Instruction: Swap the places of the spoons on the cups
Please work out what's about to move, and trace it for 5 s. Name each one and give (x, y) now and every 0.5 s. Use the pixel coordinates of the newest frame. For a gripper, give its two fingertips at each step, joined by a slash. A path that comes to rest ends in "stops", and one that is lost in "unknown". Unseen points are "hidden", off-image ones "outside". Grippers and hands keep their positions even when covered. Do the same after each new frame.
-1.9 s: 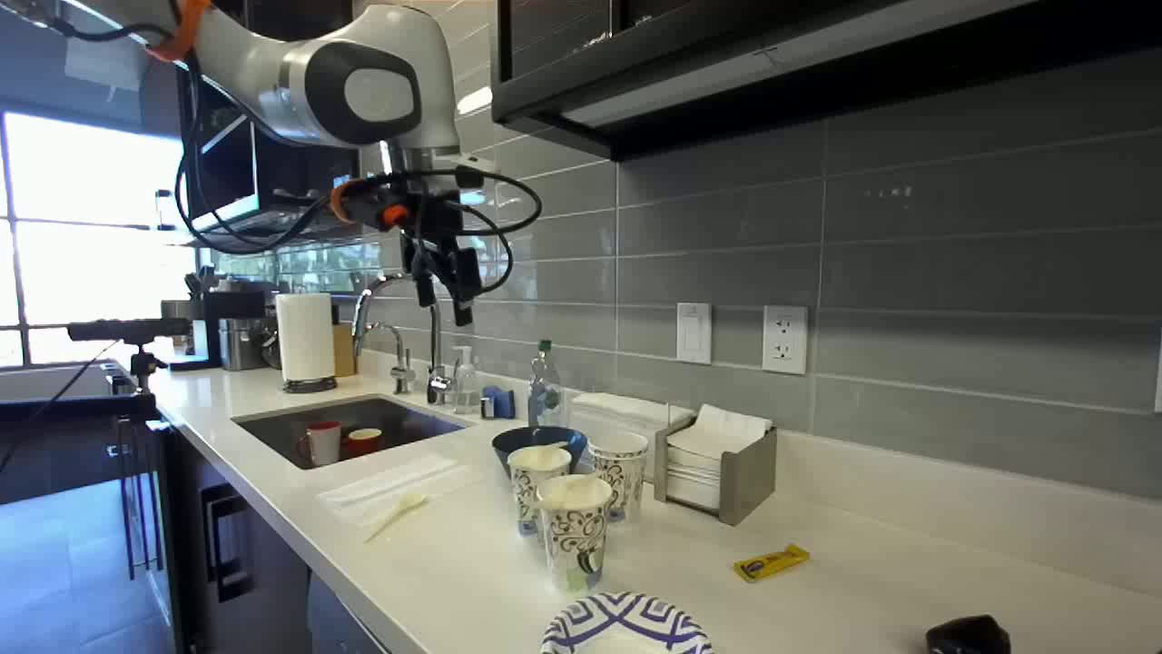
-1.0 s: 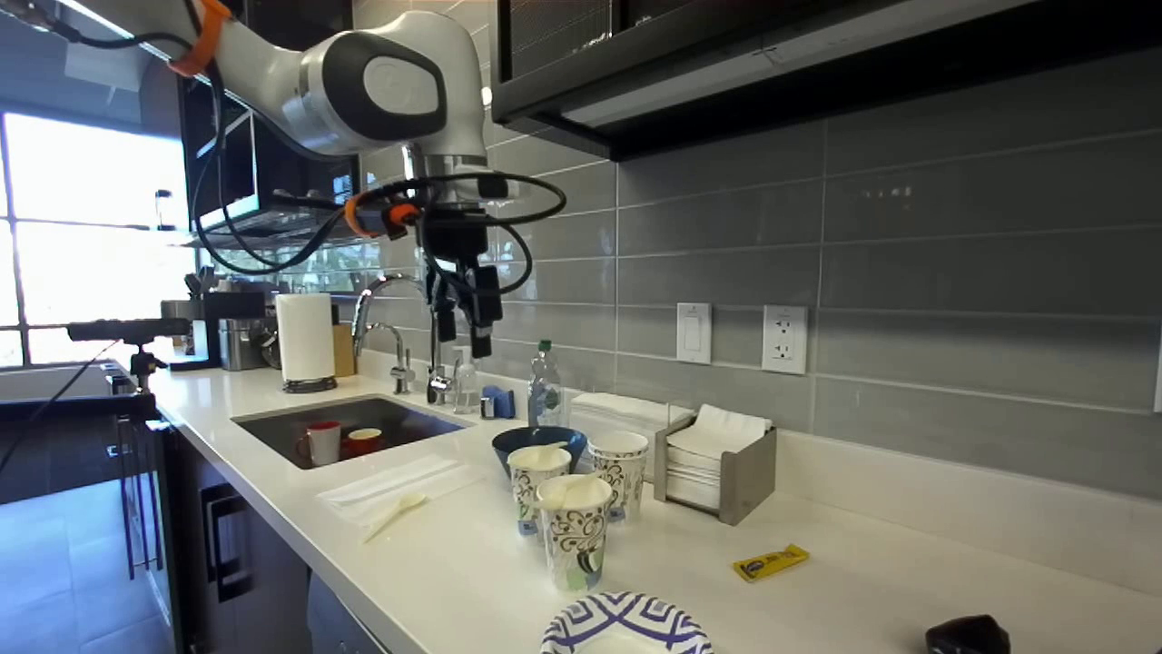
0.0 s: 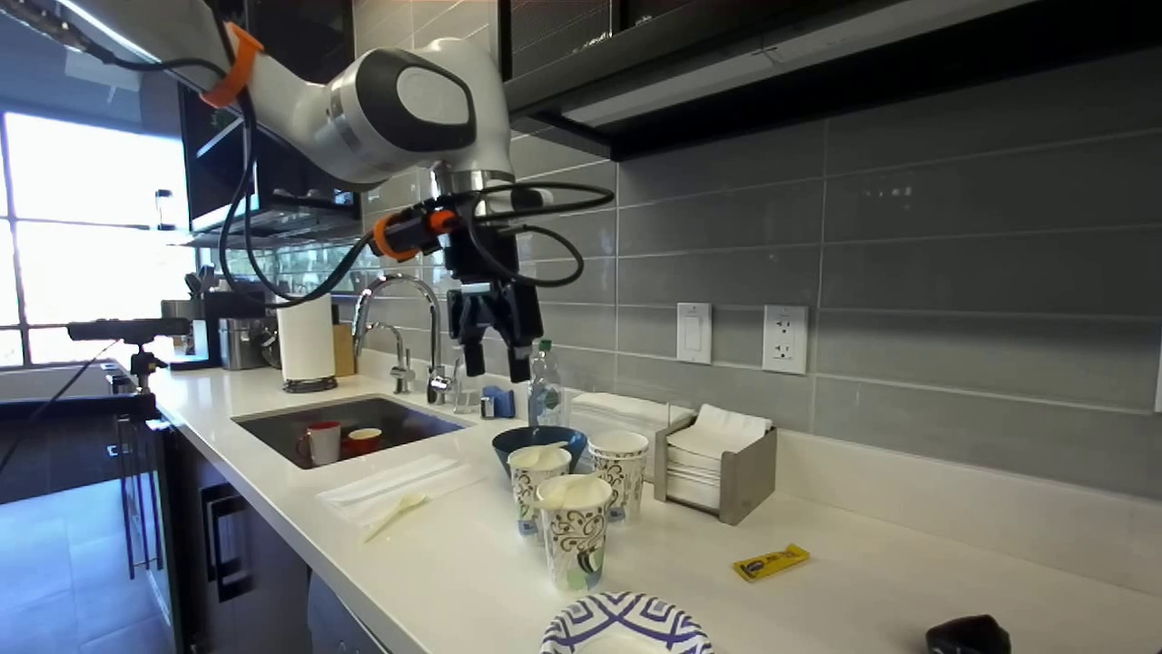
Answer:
cream plastic spoon: (572, 490) (572, 490) (572, 490) (570, 490) (568, 489) (565, 487) (554, 469) (522, 433) (497, 434) (469, 453) (440, 473)
gripper: (521, 380)/(480, 376) (538, 416)/(493, 408) (581, 456)/(527, 449) (598, 473)/(540, 466) (594, 484)/(555, 479) (582, 488)/(574, 486) (583, 466)/(576, 465) (537, 422)/(529, 422) (536, 424)/(528, 424) (505, 419)/(497, 420) (460, 449)/(452, 450)

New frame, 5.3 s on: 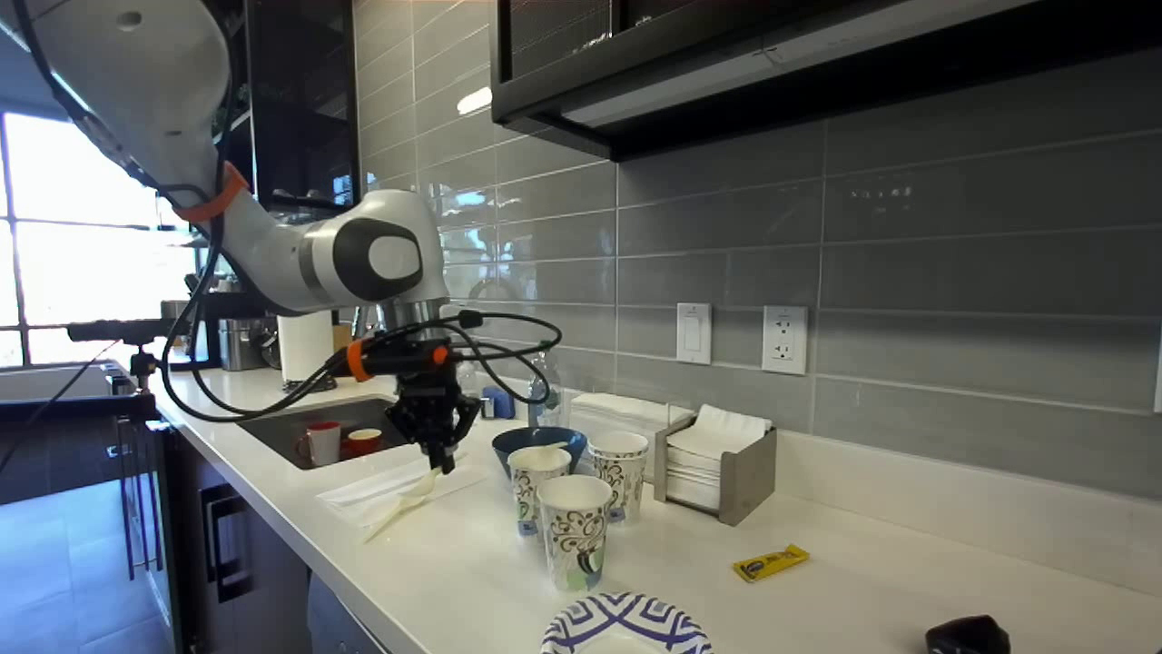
cream plastic spoon: (425, 483) (417, 520) (421, 550) (425, 560) stops
gripper: (448, 470)/(440, 470) (441, 514)/(433, 513) (445, 532)/(420, 528) (462, 501)/(409, 495) (452, 458)/(392, 454) (492, 399)/(429, 405) (537, 403)/(475, 410) (552, 429)/(491, 435) (559, 436)/(500, 441) (564, 441)/(506, 446) (566, 446)/(514, 449)

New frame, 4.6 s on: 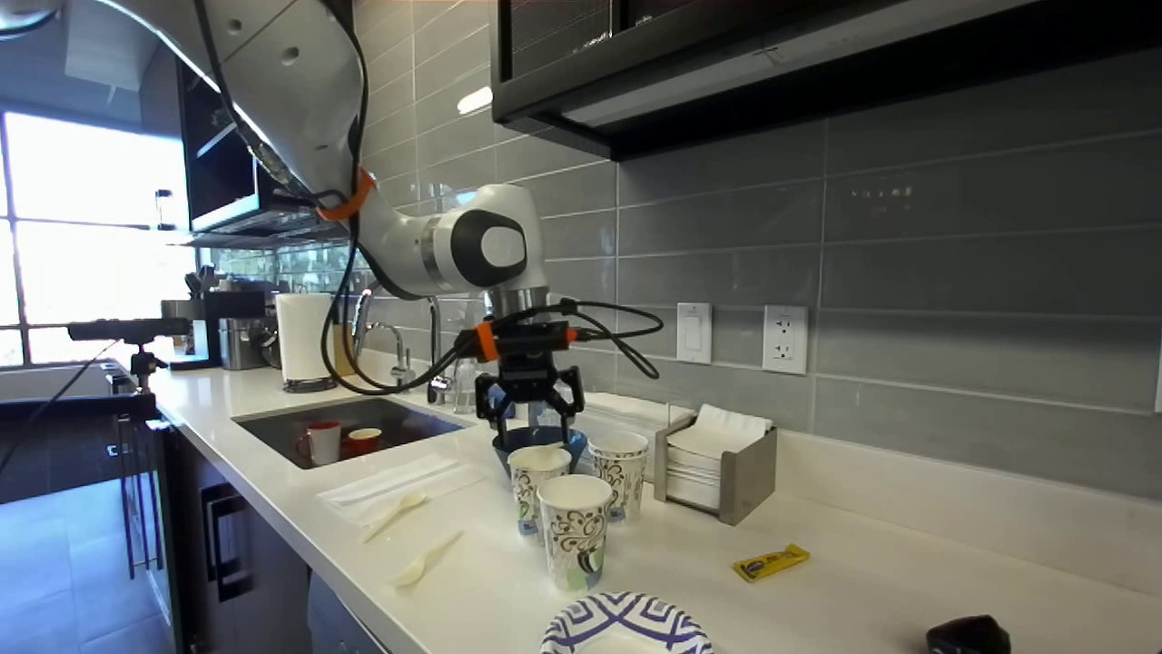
cream plastic spoon: (541, 456) (541, 456) (541, 454) (542, 449) (546, 458) (552, 482) (556, 484) (560, 487) stops
gripper: (564, 442)/(507, 446) (563, 449)/(518, 452) (550, 456)/(537, 457) (556, 438)/(548, 439) (563, 457)/(554, 457) (572, 481)/(564, 479) (580, 483)/(571, 481) (581, 485)/(573, 484) (583, 490)/(570, 487) (599, 484)/(556, 476) (589, 432)/(532, 431)

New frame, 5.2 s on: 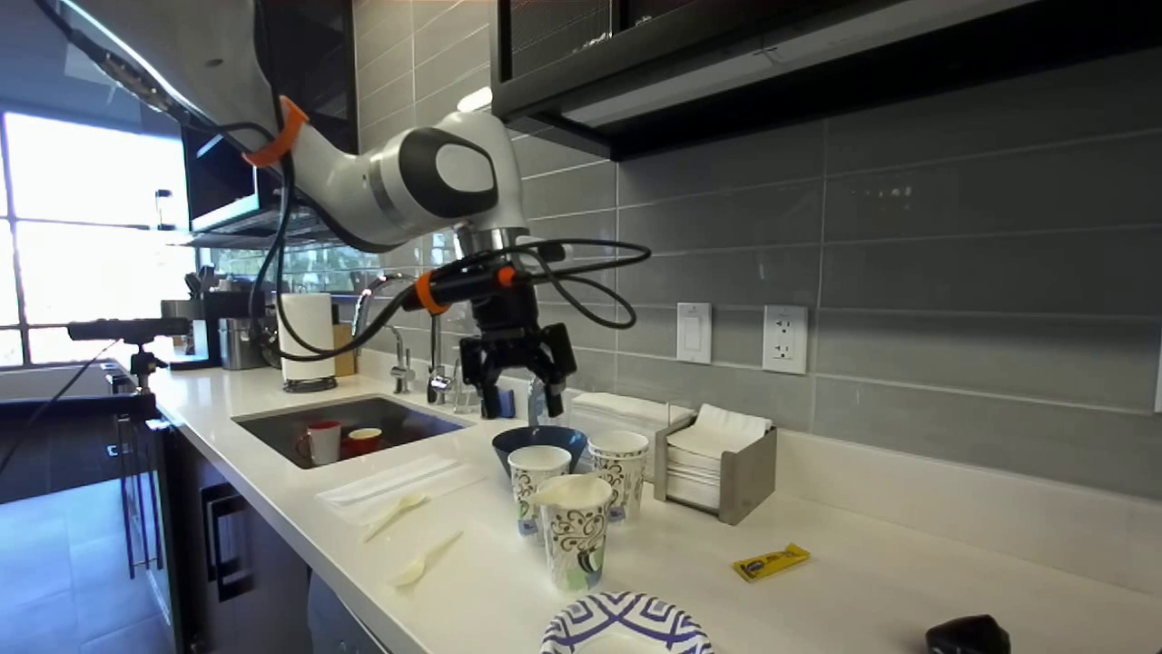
cream plastic spoon: (425, 560) (425, 560) (425, 560) (425, 560) (425, 560) (425, 559) (426, 558) (426, 557) (428, 546) (431, 507) (435, 468)
gripper: (553, 415)/(497, 417) (506, 410)/(450, 417) (481, 437)/(425, 435) (449, 483)/(391, 476) (456, 518)/(399, 510) (463, 542)/(407, 532) (456, 555)/(420, 548) (445, 548)/(437, 547) (442, 539)/(434, 538) (443, 515)/(435, 514) (453, 465)/(445, 465)

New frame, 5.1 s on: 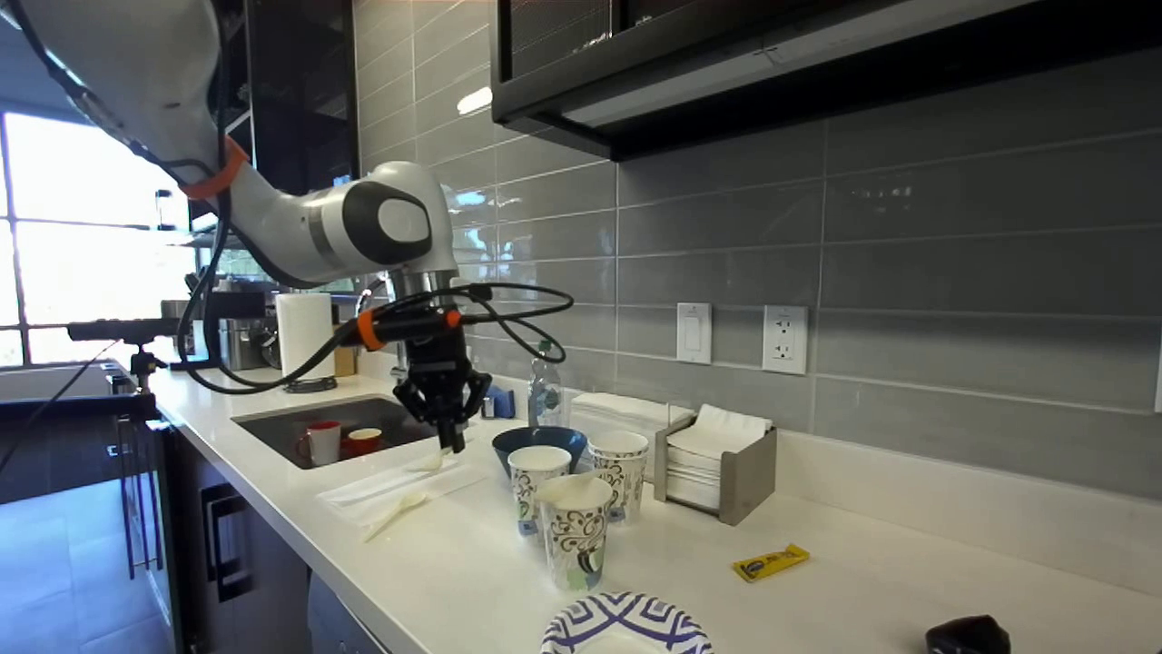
cream plastic spoon: (436, 458) (478, 424) (509, 434) (517, 445) (526, 451) (535, 453) stops
gripper: (458, 450)/(451, 451) (502, 416)/(495, 416) (530, 426)/(523, 426) (533, 442)/(525, 441) (538, 446)/(531, 445) (546, 448)/(539, 448) stops

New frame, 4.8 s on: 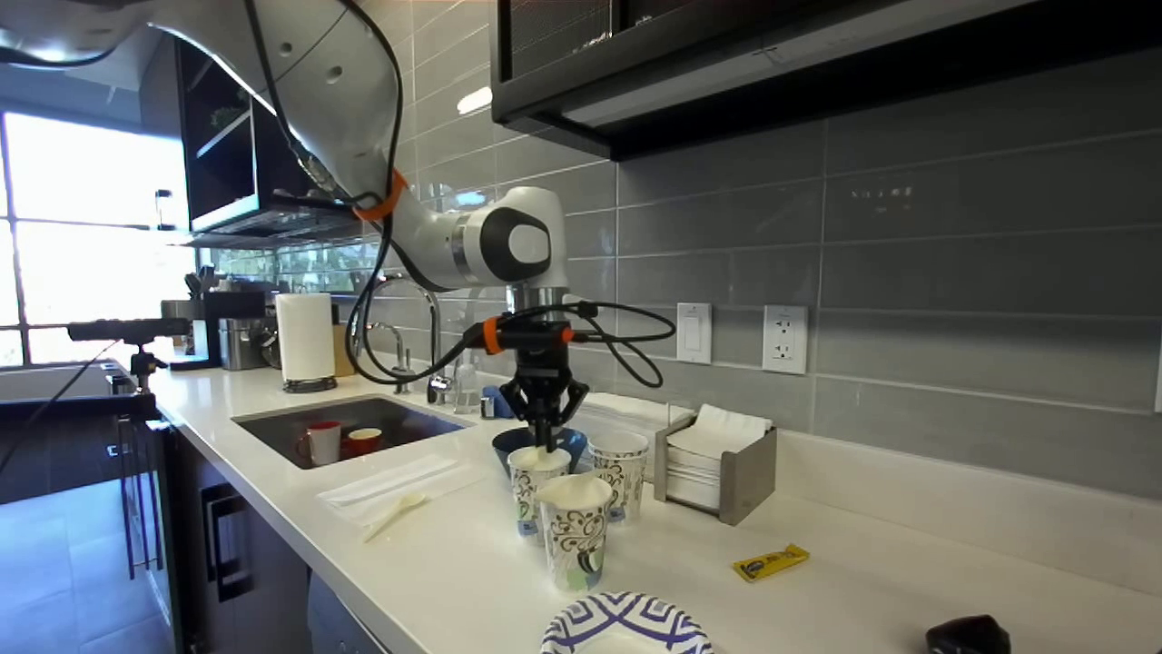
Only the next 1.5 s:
gripper: (550, 451)/(544, 450) (561, 451)/(532, 448) (569, 435)/(517, 431) (533, 405)/(488, 400)

